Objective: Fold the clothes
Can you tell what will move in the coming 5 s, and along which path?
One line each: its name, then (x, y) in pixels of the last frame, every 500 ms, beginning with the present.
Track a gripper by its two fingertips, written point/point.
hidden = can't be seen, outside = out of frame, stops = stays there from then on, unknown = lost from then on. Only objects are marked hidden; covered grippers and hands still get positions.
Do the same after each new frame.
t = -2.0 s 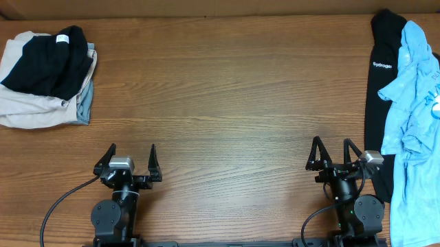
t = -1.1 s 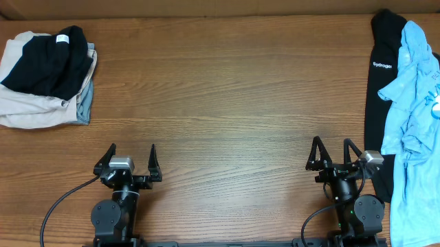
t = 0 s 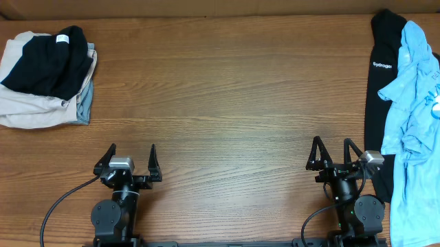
light blue t-shirt: (415, 137) (415, 137) (415, 137) (415, 137) (415, 137) (415, 137) (415, 137) (407, 141) (377, 144) (289, 142) (279, 142)
black garment with white logo: (396, 103) (396, 103) (396, 103) (396, 103) (396, 103) (396, 103) (396, 103) (397, 101) (395, 98) (385, 94) (384, 99)
robot's left gripper: (116, 145)/(152, 145) (110, 146)/(149, 146) (89, 114)/(135, 115) (92, 80)/(136, 84) (103, 73)/(144, 77) (111, 76)/(149, 79) (117, 75)/(144, 77) (105, 63)/(132, 64) (68, 64)/(103, 60) (26, 78)/(64, 67) (55, 78)/(89, 71)
robot's right gripper: (316, 136)/(345, 138) (318, 136)/(351, 137) (339, 102)/(381, 107) (326, 51)/(369, 48) (392, 75)/(416, 89) (387, 92)/(401, 101) (392, 95)/(392, 95) (375, 61)/(375, 61) (257, 62)/(257, 62) (185, 120)/(196, 113) (246, 110)/(261, 107)

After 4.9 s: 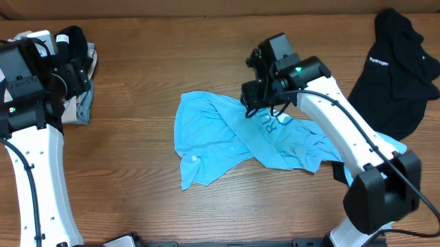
light blue t-shirt: (278, 141) (282, 143) (282, 142) (277, 138) (261, 150) (237, 149) stops
robot's left gripper: (47, 78)/(82, 70) (80, 85)/(110, 78) (82, 79)/(110, 75) (73, 57)/(103, 55) (47, 54)/(84, 51) (37, 68)/(77, 63) (70, 87)/(102, 85) (164, 91)/(187, 101) (194, 116)/(205, 123) (187, 119)/(199, 125) (192, 120)/(200, 125)
robot's right gripper: (244, 103)/(259, 100) (246, 124)/(260, 120) (253, 113)/(253, 113) (239, 70)/(239, 70) (190, 107)/(190, 107) (183, 79)/(183, 79) (228, 47)/(258, 42) (280, 63)/(312, 64) (307, 55)/(335, 59) stops

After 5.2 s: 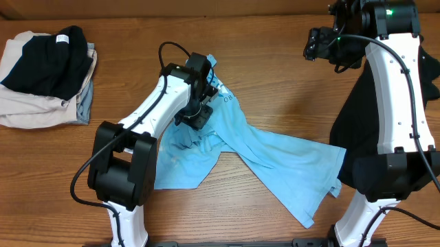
light blue t-shirt: (239, 146) (239, 146) (238, 143) (232, 131) (215, 122) (207, 118) (208, 118) (208, 119) (206, 98) (206, 73) (206, 94)
robot's left gripper: (192, 121)/(200, 126) (194, 123)/(194, 123) (183, 71)/(183, 71) (163, 32)/(163, 32) (133, 26)/(133, 26) (134, 27)/(135, 27) (137, 31)/(137, 31) (137, 33)/(137, 33) (116, 16)/(117, 16) outside outside
robot's right gripper: (305, 55)/(333, 60) (306, 55)/(332, 60) (305, 65)/(327, 69) (272, 80)/(292, 79) (236, 124)/(253, 118) (228, 172)/(244, 160) (227, 167)/(241, 154) (237, 163)/(237, 163) (288, 66)/(288, 66) (399, 8)/(399, 8) outside

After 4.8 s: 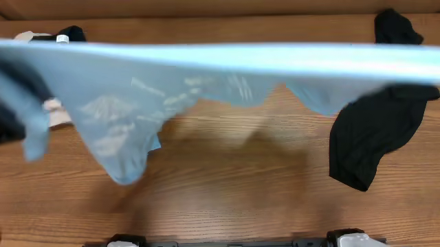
light blue t-shirt: (199, 81) (215, 114) (219, 105) (220, 104) (217, 114) stops
robot's left gripper: outside outside (100, 2)/(101, 2) (136, 31)/(136, 31) (150, 68)/(151, 68) (148, 91)/(162, 95) (132, 76)/(165, 82) (111, 110)/(152, 100) (136, 182)/(168, 167) (145, 192)/(174, 179) (151, 190)/(170, 183)
robot's right gripper: outside (439, 43)/(439, 43) (345, 21)/(345, 21) (319, 47)/(319, 47) (322, 62)/(322, 62) (310, 89)/(323, 90) (313, 73)/(330, 76) (342, 84)/(364, 90) (321, 125)/(340, 132) stops

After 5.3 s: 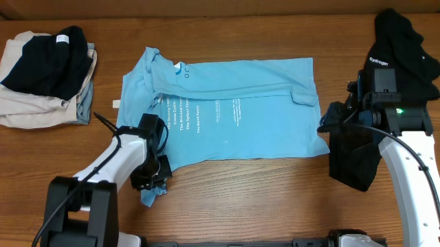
light blue t-shirt: (216, 115) (218, 110) (220, 107) (220, 107) (219, 111) (217, 104) (214, 98) (214, 98) (213, 99) (222, 100) (226, 101)
robot's left gripper: (158, 186)/(158, 185) (161, 159)/(161, 159) (154, 144)/(155, 144) (150, 144)/(150, 144) (140, 150)/(140, 150) (137, 105)/(139, 105) (128, 88)/(160, 84) (106, 86)/(140, 80) (100, 88)/(135, 83) (97, 92)/(133, 87) (97, 93)/(133, 88)
robot's right gripper: (321, 121)/(338, 128) (310, 138)/(325, 144) (308, 152)/(322, 158) (318, 149)/(318, 149) (327, 149)/(327, 149) (322, 115)/(322, 115) (298, 100)/(325, 110) (299, 99)/(326, 105) (303, 103)/(305, 104) (330, 107)/(331, 108) (287, 83)/(288, 82)

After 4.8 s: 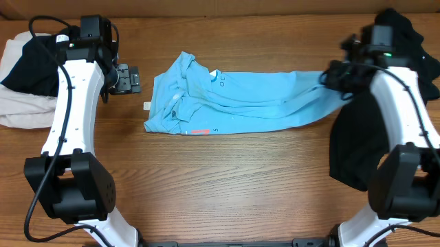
light blue t-shirt: (235, 101) (212, 102) stops
robot's left gripper: (97, 93)/(133, 88) (97, 93)/(133, 88) (110, 89)/(144, 85) (116, 94)/(149, 92) (115, 93)/(148, 90) (115, 93)/(148, 90) (131, 99)/(160, 99) (153, 97)/(177, 102) (168, 93)/(192, 101) (152, 98)/(180, 103) (143, 86)/(173, 90)
robot's right gripper: (325, 82)/(327, 83) (236, 90)/(260, 86) (249, 79)/(279, 79) (252, 91)/(269, 92) (257, 91)/(257, 91) (207, 73)/(231, 73) (253, 79)/(280, 86) (279, 77)/(306, 86) stops

